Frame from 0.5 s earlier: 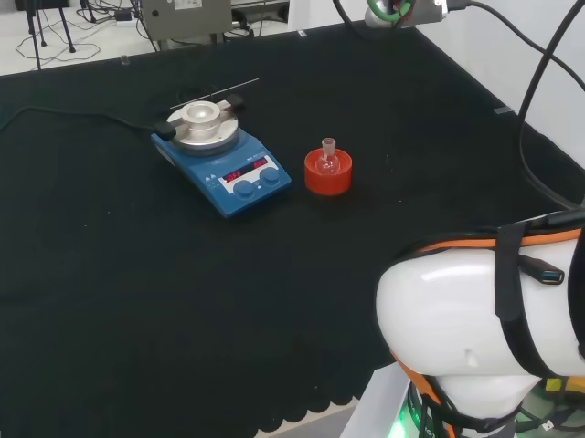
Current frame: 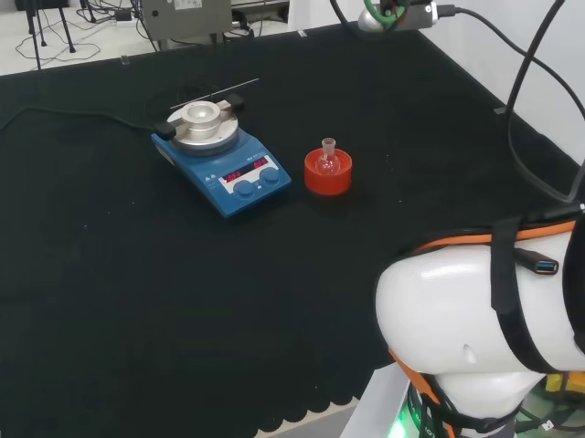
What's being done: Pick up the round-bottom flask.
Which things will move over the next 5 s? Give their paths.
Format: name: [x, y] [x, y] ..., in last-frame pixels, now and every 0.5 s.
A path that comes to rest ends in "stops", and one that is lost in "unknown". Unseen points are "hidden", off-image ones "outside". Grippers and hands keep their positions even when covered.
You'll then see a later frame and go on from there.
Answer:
robot's hand: outside outside outside outside outside [336, 34] [338, 66] [336, 87] [332, 99] [333, 112] [334, 120]

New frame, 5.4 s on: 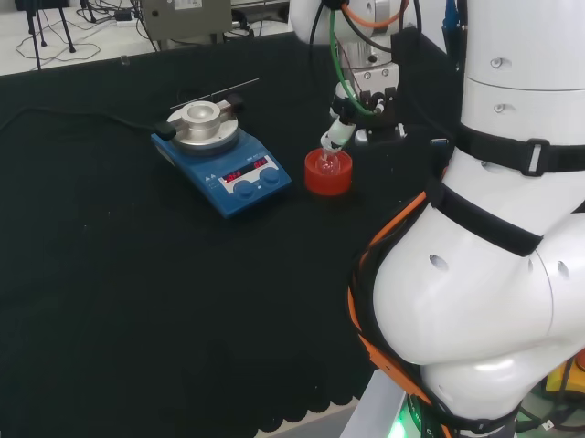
robot's hand: [335, 126] [334, 133] [334, 137] [333, 141] [331, 144] [338, 144] [337, 144] [332, 143] [327, 145] [333, 145] [336, 139]

